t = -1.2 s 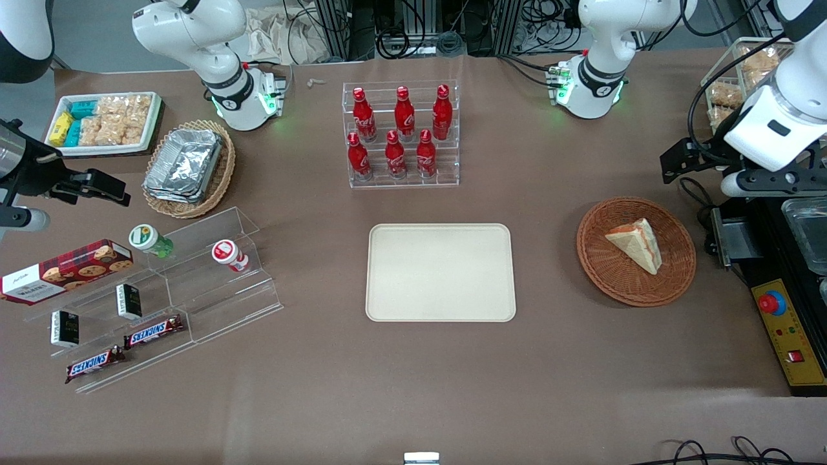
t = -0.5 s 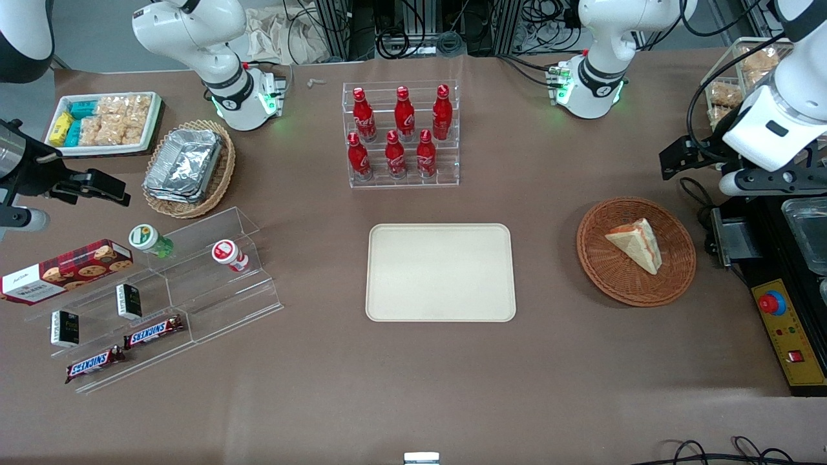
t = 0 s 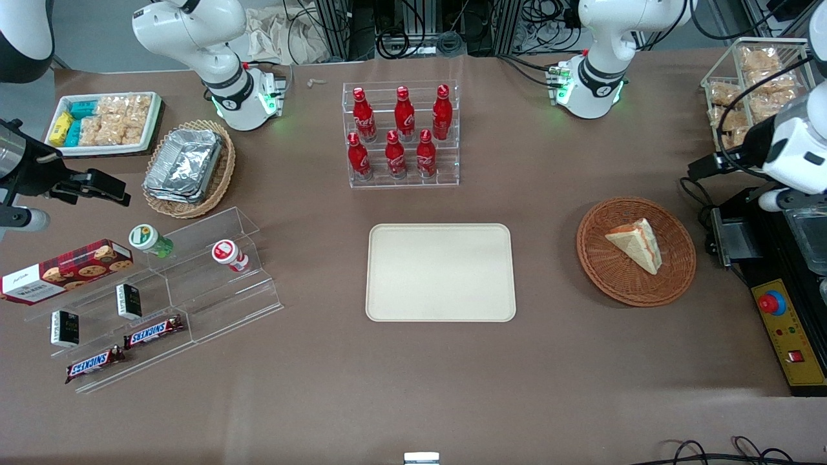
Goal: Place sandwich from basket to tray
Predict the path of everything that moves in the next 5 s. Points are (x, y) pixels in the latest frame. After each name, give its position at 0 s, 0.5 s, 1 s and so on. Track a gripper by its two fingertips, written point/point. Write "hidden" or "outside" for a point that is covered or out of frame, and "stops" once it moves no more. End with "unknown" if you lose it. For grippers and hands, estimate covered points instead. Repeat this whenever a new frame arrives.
triangular sandwich: (637, 244) (637, 244) (637, 244) (638, 245) (638, 245) (640, 248) (644, 248) (640, 238) (571, 241) (518, 259) (503, 272)
gripper: (690, 177)/(739, 165) (690, 189)/(727, 169) (659, 205)/(689, 184) (647, 226)/(674, 204) (631, 246)/(655, 223) (625, 245)/(642, 229) (639, 245)/(648, 236) (639, 229)/(646, 224) (556, 221)/(565, 219) (511, 242)/(520, 242) (496, 258)/(504, 258)

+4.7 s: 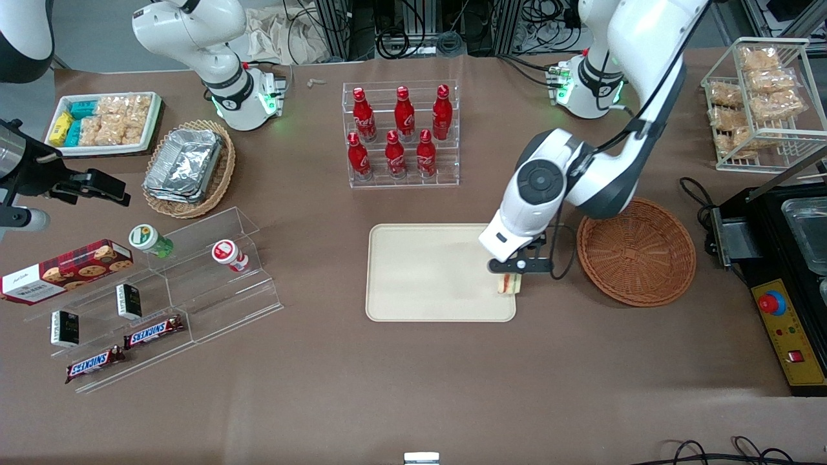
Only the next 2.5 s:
triangular sandwich: (509, 267) (499, 274) (493, 276) stops
gripper: (504, 251)/(512, 250) (495, 261)/(503, 261) (487, 263)/(506, 264) (480, 268)/(516, 269) (505, 256)/(548, 251) (552, 224)/(600, 223)

